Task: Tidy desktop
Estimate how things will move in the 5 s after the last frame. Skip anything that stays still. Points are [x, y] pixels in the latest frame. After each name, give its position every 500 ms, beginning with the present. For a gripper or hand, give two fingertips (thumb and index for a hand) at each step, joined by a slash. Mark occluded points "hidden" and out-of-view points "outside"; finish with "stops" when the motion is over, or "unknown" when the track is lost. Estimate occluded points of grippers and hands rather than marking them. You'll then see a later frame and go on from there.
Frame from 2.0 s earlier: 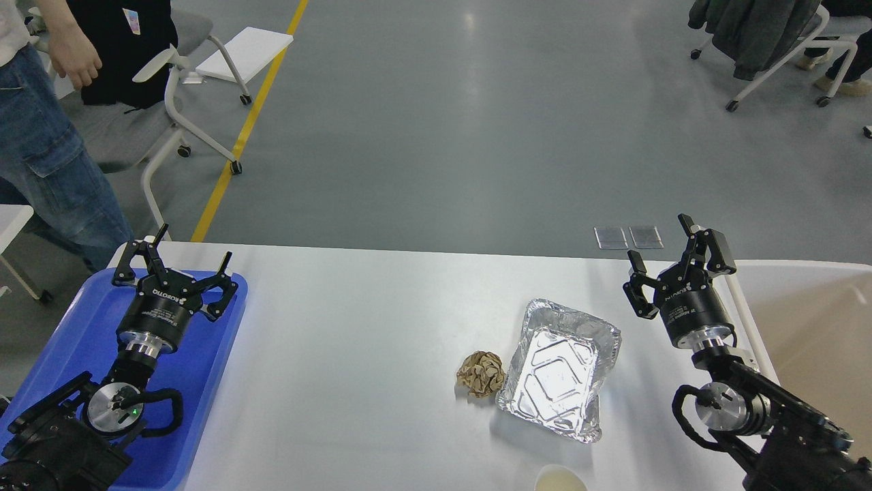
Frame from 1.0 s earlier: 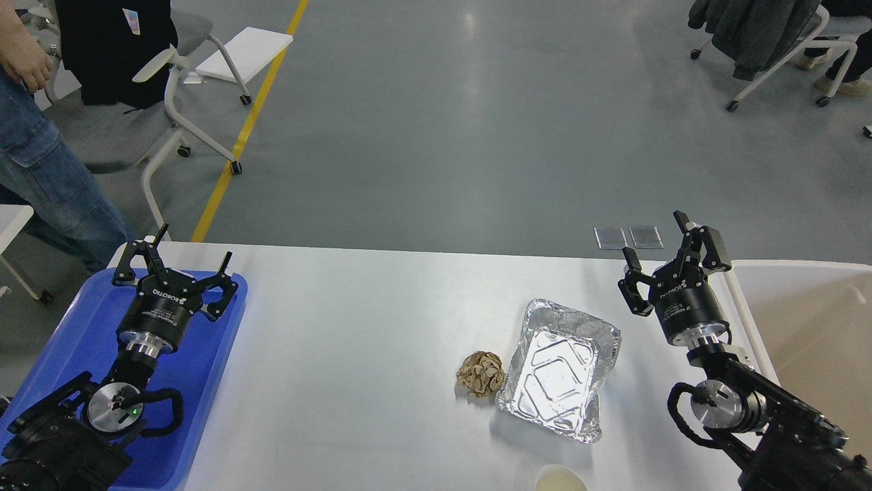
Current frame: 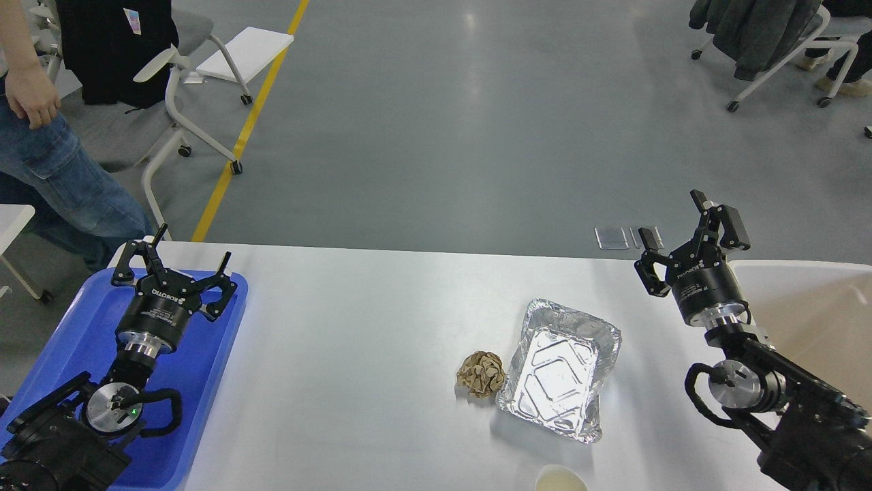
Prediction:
human hand: [59, 105]/[52, 120] [79, 94]/[72, 109] [74, 101]/[67, 116] [80, 100]/[74, 115] [75, 106]/[69, 121] stops
robot's right gripper: [704, 188]/[656, 221] [719, 156]/[684, 198] [679, 157]/[690, 199] [609, 186]/[653, 202] [529, 280]/[577, 270] [515, 371]/[564, 351] [522, 408]/[571, 387] [546, 452]/[592, 433] outside/[597, 476] outside/[588, 479] outside

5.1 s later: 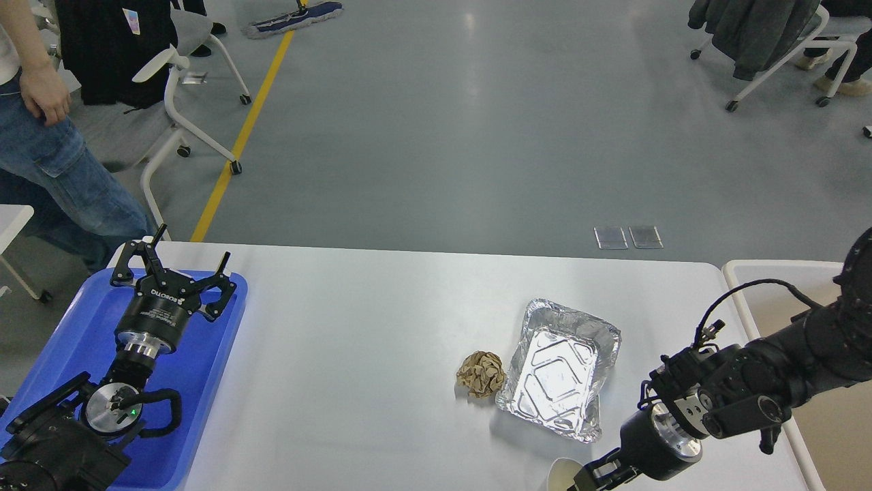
white paper cup: [563, 480] [559, 460] [555, 361] [577, 243] hidden hidden hidden hidden [865, 367] hidden hidden
human hand: [69, 104]/[64, 119] [70, 104]/[64, 119] [71, 104]/[65, 119] [71, 104]/[65, 119] [71, 105]/[66, 120] [73, 106]/[66, 122] [74, 108]/[67, 124] [87, 114]/[81, 129] [103, 129]/[96, 143] outside outside
robot's right gripper: [564, 489]/[564, 489] [556, 465]/[556, 465] [551, 350]/[551, 350] [573, 228]/[573, 228] [610, 167]/[610, 167] [795, 136]/[795, 136] outside outside outside outside [871, 363]/outside

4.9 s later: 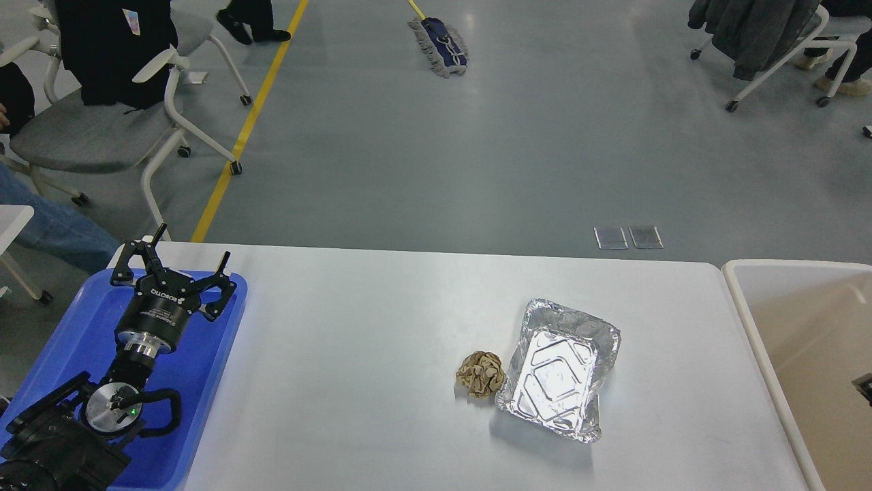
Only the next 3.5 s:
robot's right gripper: [866, 370]/outside outside outside outside outside [654, 101]/[701, 128] [532, 197]/[588, 194] [514, 282]/[572, 280]

